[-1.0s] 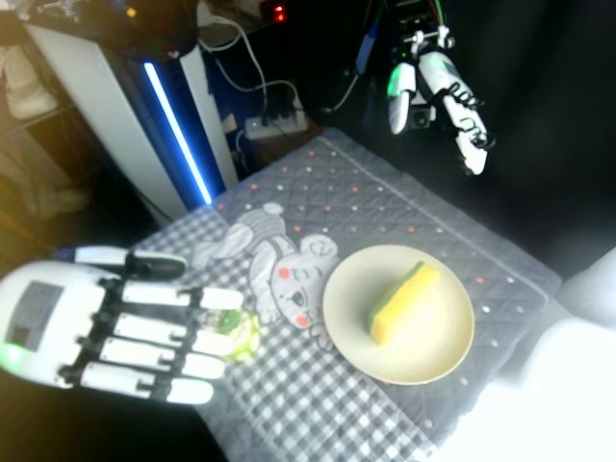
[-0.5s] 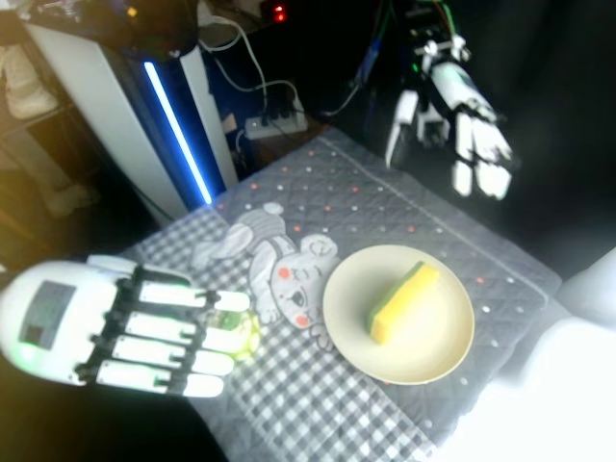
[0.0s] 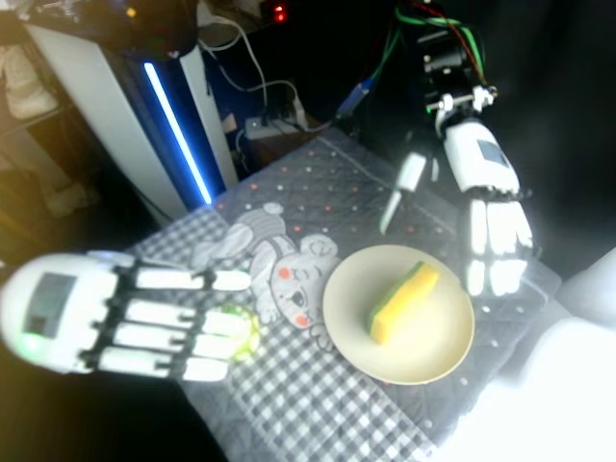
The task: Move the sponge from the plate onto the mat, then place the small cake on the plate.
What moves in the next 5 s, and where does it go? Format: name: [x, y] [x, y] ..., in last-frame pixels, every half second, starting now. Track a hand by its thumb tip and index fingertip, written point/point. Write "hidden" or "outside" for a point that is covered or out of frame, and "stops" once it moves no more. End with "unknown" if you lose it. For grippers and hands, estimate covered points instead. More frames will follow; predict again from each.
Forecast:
yellow and green sponge: [403, 302] [403, 302] [399, 290] [362, 177] [333, 195] [336, 195] stops
left robot hand: [191, 275]/[250, 280] [195, 273]/[254, 279] [195, 269]/[255, 279] [199, 265]/[260, 280] [195, 272]/[254, 288] [199, 278]/[263, 298] [203, 283]/[271, 308] [211, 298]/[275, 322] [215, 315]/[272, 336] [264, 300]/[325, 313] [380, 272]/[432, 264]
right robot hand: [383, 233]/[475, 294] [391, 270]/[434, 314] [388, 272]/[421, 304] [368, 151]/[374, 187] [332, 172]/[340, 205] [329, 156]/[382, 191] [327, 140]/[424, 176] [326, 134]/[445, 173] [328, 141]/[436, 182] [331, 144]/[436, 184] [332, 145]/[443, 183]

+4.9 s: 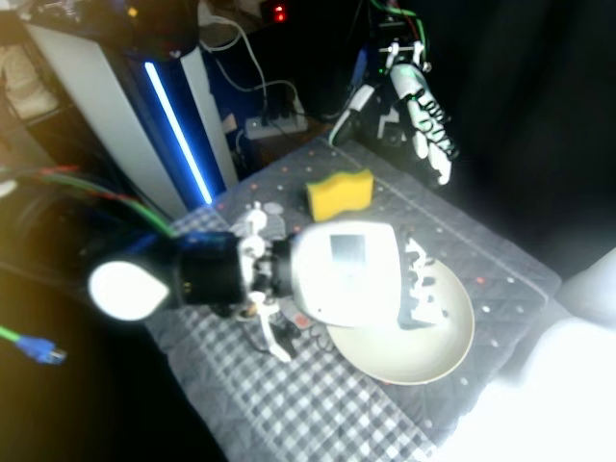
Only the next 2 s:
left robot hand: [377, 269]/[429, 262] [393, 281]/[441, 272] [395, 288]/[452, 288] [358, 272]/[416, 292] [329, 260]/[387, 295]
right robot hand: [332, 144]/[443, 183] [332, 146]/[446, 185] [329, 145]/[431, 186] [330, 134]/[440, 175] [330, 125]/[448, 167]

